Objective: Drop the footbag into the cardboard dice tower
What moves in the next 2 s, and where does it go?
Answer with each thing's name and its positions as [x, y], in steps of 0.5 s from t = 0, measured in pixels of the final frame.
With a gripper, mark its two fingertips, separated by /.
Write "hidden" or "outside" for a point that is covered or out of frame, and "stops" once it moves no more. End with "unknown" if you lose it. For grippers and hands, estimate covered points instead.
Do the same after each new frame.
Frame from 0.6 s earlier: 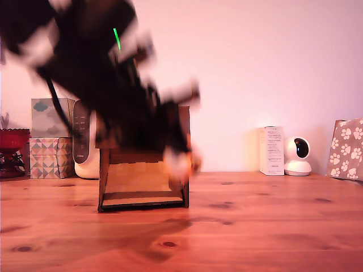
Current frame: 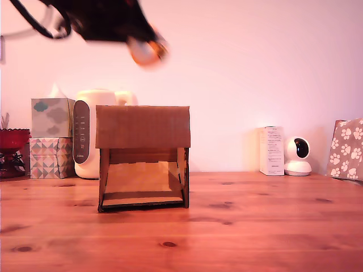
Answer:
yellow and white footbag: [147, 48] [134, 52] [149, 84] [151, 158] [153, 194]
gripper: [145, 41]/[151, 38] [135, 47]/[140, 45] [151, 80]/[155, 79] [142, 91]/[162, 86] [150, 47]/[155, 45]

